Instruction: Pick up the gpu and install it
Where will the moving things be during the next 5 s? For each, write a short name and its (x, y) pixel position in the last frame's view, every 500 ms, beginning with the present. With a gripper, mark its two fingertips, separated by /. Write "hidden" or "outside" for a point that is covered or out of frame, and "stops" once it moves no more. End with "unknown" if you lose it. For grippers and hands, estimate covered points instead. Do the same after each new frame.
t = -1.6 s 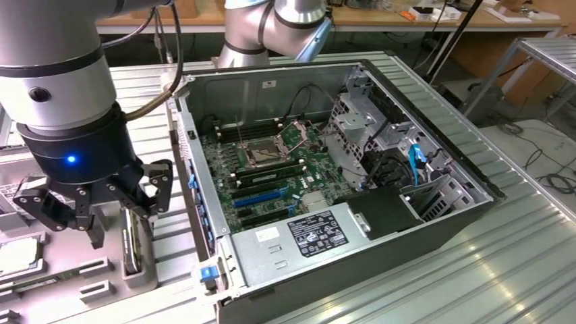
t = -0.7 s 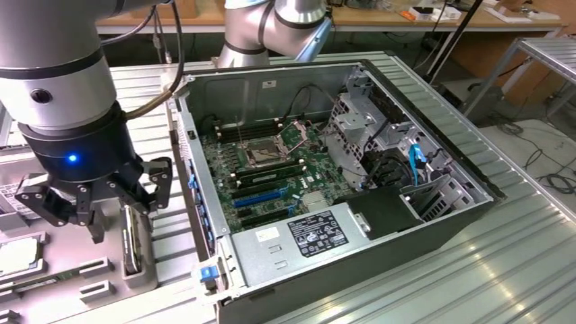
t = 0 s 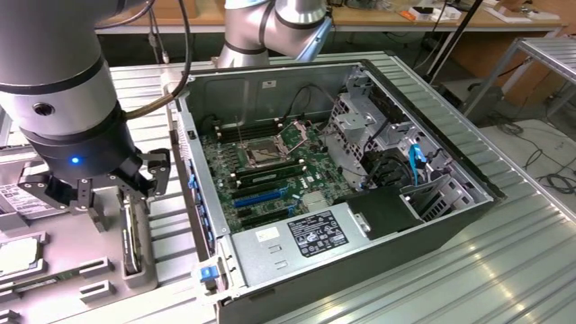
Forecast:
gripper: (144, 207)/(102, 214) (145, 209)/(102, 215) (143, 215)/(102, 222) (143, 221)/(103, 228) (145, 225)/(105, 234) (146, 228)/(107, 238) (146, 229)/(107, 238) (148, 228)/(104, 238) (143, 230)/(110, 238) (137, 232)/(117, 237) (137, 232)/(117, 237)

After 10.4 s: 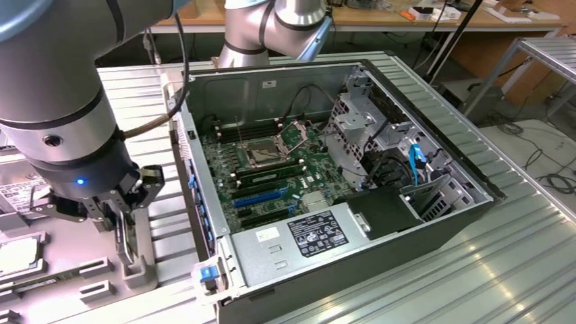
graphics card: (124, 226) (120, 216) (116, 207) (112, 197) (107, 186) (101, 173) (94, 160) (90, 152) (87, 145) (85, 139) (94, 137)
gripper: (129, 220)/(114, 223) (125, 211)/(110, 214) (120, 199)/(104, 203) (115, 188)/(99, 191) (110, 176)/(93, 180) (104, 161)/(85, 164) (99, 148)/(79, 152) (90, 128)/(69, 131) (89, 126)/(68, 129) (91, 126)/(69, 129) (102, 125)/(81, 127)

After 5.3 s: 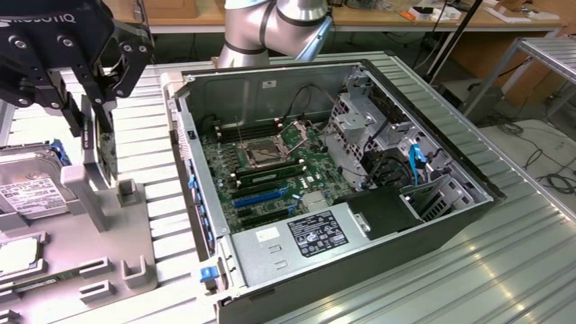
graphics card: (99, 136) (109, 134) (121, 132) (132, 130) (143, 129) (153, 127) (162, 126) (170, 125) (179, 123) (186, 122) (194, 121)
gripper: (106, 124)/(85, 127) (112, 123)/(92, 126) (127, 121)/(107, 124) (140, 120)/(121, 122) (151, 119)/(132, 121) (159, 117)/(141, 120) (170, 116)/(152, 118) (177, 115)/(160, 118) (186, 114)/(168, 116) (193, 113)/(176, 115) (201, 112)/(184, 115)

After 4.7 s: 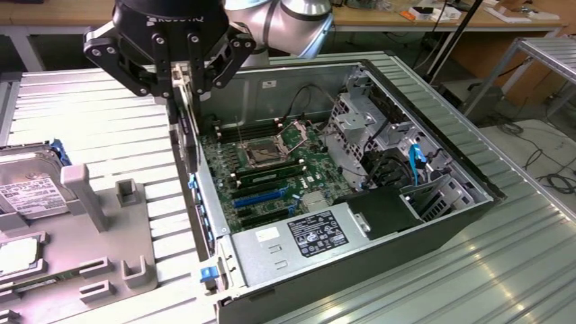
graphics card: (188, 122) (198, 120) (208, 120) (218, 119) (227, 118) (236, 117) (244, 116) (252, 115) (261, 114) (269, 113) (275, 112)
gripper: (196, 113)/(179, 115) (204, 112)/(188, 114) (216, 110)/(200, 113) (224, 109)/(209, 111) (233, 108)/(218, 110) (242, 107)/(227, 109) (248, 107)/(233, 108) (257, 105)/(243, 107) (264, 105)/(250, 106) (273, 103)/(259, 105) (279, 103)/(266, 104)

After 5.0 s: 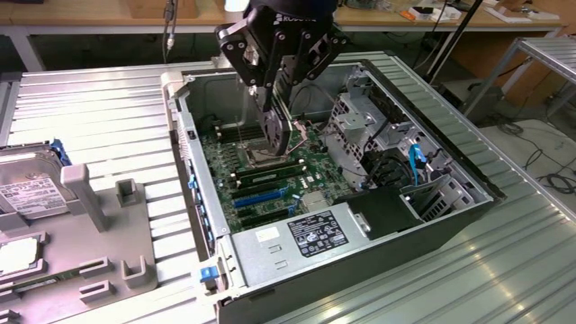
graphics card: (275, 112) (285, 110) (293, 109) (301, 108) (307, 107) (311, 106) (317, 105) (323, 105) stops
gripper: (279, 103)/(266, 104) (290, 101)/(276, 103) (297, 101)/(284, 102) (305, 100)/(292, 101) (311, 99)/(298, 101) (316, 98)/(304, 100) (324, 98)/(311, 99) (329, 97)/(317, 98) stops

